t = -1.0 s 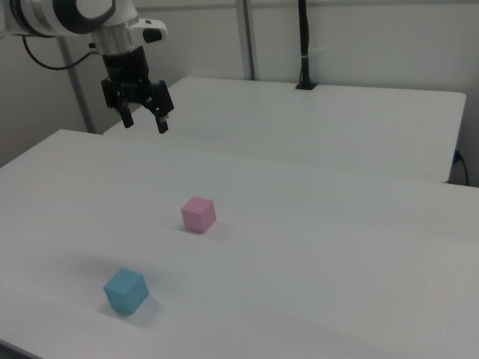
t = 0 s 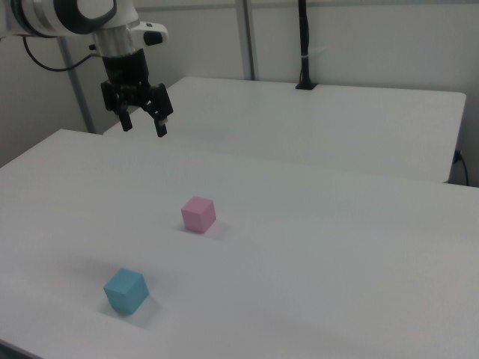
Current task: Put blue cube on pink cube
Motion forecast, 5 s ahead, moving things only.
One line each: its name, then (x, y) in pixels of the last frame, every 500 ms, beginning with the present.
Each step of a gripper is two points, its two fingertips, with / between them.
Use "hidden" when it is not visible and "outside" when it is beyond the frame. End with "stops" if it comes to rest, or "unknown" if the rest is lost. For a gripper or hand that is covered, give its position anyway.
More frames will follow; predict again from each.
blue cube: (127, 291) (127, 291) (127, 291) (127, 291) (127, 291) (127, 291) (127, 290) (129, 287) (131, 285) (127, 229) (138, 191)
gripper: (162, 136)/(131, 131) (163, 137)/(131, 131) (145, 145)/(113, 140) (108, 180)/(74, 176) (126, 240)/(94, 233) (138, 279)/(107, 270) (143, 290)/(113, 281) (141, 296)/(121, 291) (142, 290)/(122, 285) (141, 244)/(120, 240) (133, 179)/(112, 176)

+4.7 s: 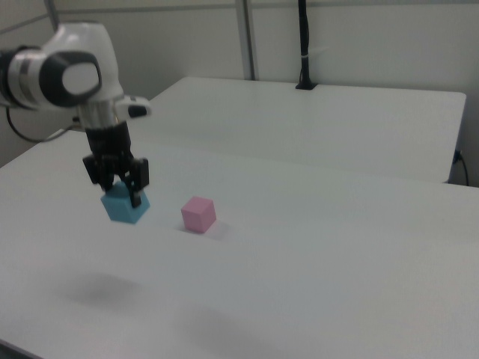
blue cube: (125, 203) (149, 182) (173, 161) (186, 178) (191, 188) (191, 191) stops
gripper: (137, 208)/(116, 205) (143, 170)/(122, 167) (183, 164)/(164, 161) (200, 183)/(181, 179) (196, 195)/(179, 191) (199, 196)/(182, 192) (200, 199)/(183, 194) (208, 199)/(181, 193) (206, 177)/(178, 172) (185, 129)/(155, 125) (162, 124)/(131, 120)

